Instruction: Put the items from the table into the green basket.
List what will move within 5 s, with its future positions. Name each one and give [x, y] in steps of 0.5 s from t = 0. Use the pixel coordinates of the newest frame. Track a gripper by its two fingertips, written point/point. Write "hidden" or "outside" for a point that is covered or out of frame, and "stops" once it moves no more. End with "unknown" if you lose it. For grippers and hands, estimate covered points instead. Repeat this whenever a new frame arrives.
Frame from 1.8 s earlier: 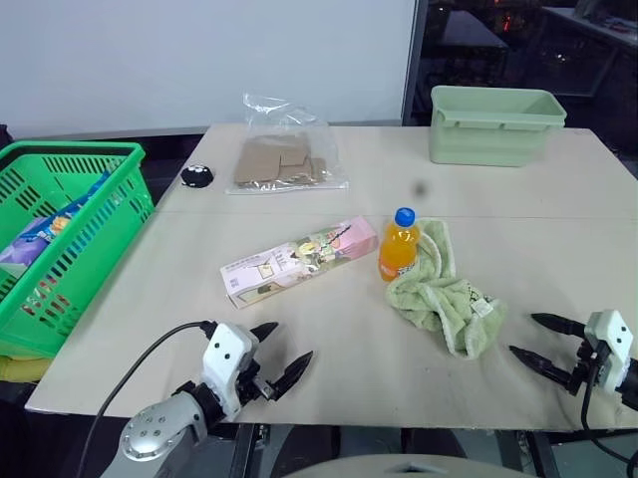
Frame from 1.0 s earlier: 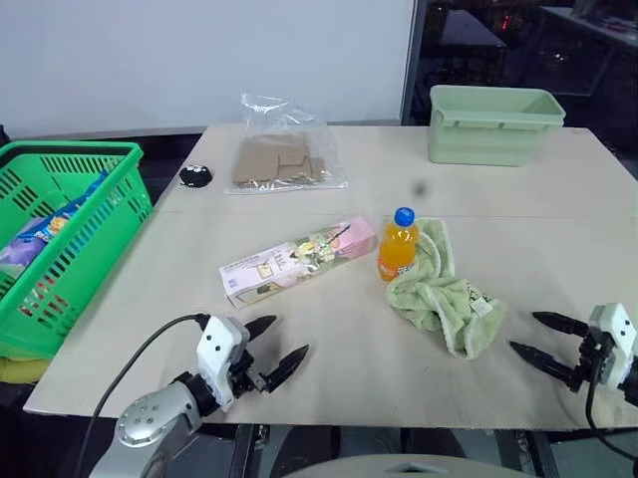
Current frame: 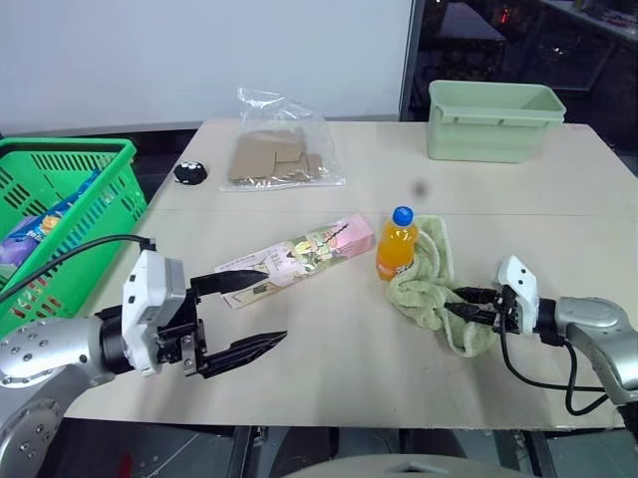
light green towel: [441, 292] [466, 271] [499, 263] [533, 255] [554, 250] [549, 246] [542, 239] [535, 236] [532, 234] [529, 233] [538, 241]
orange drink bottle with blue cap: [398, 247] [398, 247] [388, 246] [379, 245] [374, 244] [366, 245] [359, 246] [354, 243] [357, 239] [357, 236] [259, 188]
long pink and white box: [296, 260] [296, 260] [287, 263] [278, 266] [275, 267] [265, 271] [249, 279] [240, 282] [234, 284] [230, 286] [244, 280]
left gripper: [269, 275]/[288, 332] [277, 254]/[296, 313] [288, 250]/[310, 302] [299, 245]/[324, 292] [320, 246]/[347, 284] [343, 239]/[371, 271] [350, 231]/[381, 261] [350, 229]/[382, 256] [351, 226]/[381, 252] [350, 225]/[377, 248] [250, 183]/[285, 195]
right gripper: [453, 290]/[444, 304] [501, 256]/[491, 262] [546, 248]/[527, 260] [590, 240]/[562, 257] [587, 253]/[560, 281] [551, 265]/[526, 302] [542, 259]/[515, 296] [540, 258]/[511, 294] [541, 257]/[512, 292] [541, 254]/[512, 290] [505, 228]/[482, 265]

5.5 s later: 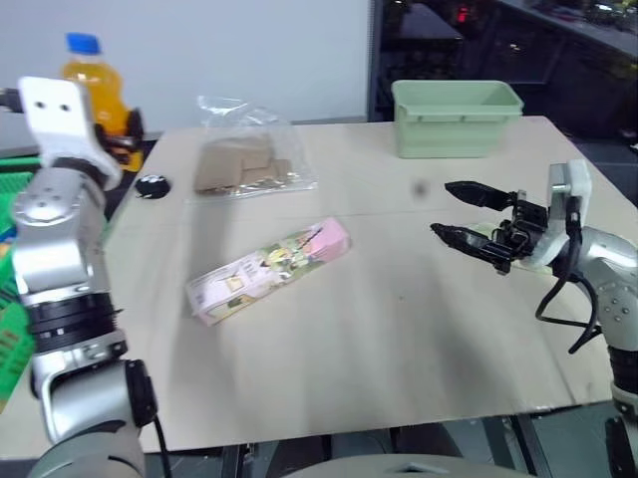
light green towel: [553, 253] [566, 275] [566, 285] [566, 278] [560, 263] [548, 251] [545, 249] [546, 249] [548, 250] [549, 250] [559, 263]
orange drink bottle with blue cap: [100, 108] [52, 140] [40, 196] [35, 286] [10, 315] [1, 340] hidden hidden [1, 343] hidden [27, 294]
long pink and white box: [269, 270] [297, 261] [308, 257] [300, 260] [283, 265] [265, 272] [263, 276] [264, 276] [267, 241] [148, 142] [28, 99]
left gripper: [88, 113]/[136, 109] [37, 141]/[85, 136] [13, 167]/[51, 158] [87, 169]/[110, 172] [228, 191]/[259, 226] [254, 231]/[276, 269] [255, 254]/[277, 290] [258, 262]/[276, 289] [256, 234]/[273, 249] [128, 146]/[152, 150] outside
right gripper: [445, 185]/[431, 226] [419, 184]/[409, 228] [406, 186]/[397, 232] [422, 196]/[412, 239] [454, 224]/[438, 264] [474, 244]/[453, 284] [474, 242]/[453, 282] [473, 240]/[452, 280] [469, 230]/[449, 271] [448, 199]/[433, 245] [428, 181]/[418, 230]

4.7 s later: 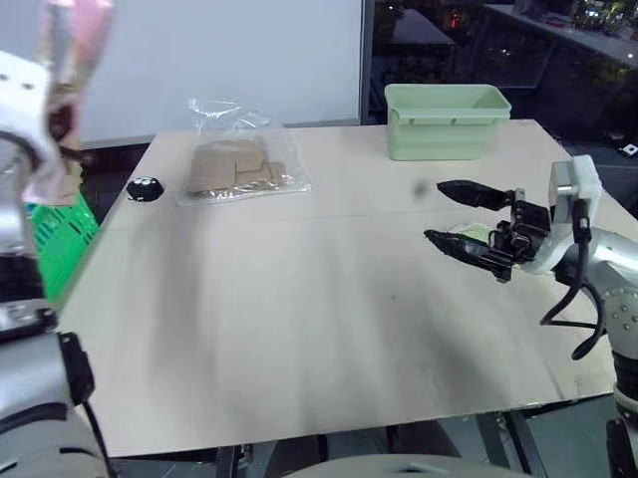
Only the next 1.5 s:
light green towel: [549, 250] [566, 272] [564, 269] [561, 265]
long pink and white box: [68, 98] [1, 100] hidden hidden
left gripper: [45, 106]/[72, 104] outside outside [104, 132]/[162, 151]
right gripper: [437, 184]/[424, 232] [423, 178]/[414, 228] [430, 192]/[421, 237] [440, 208]/[430, 249]

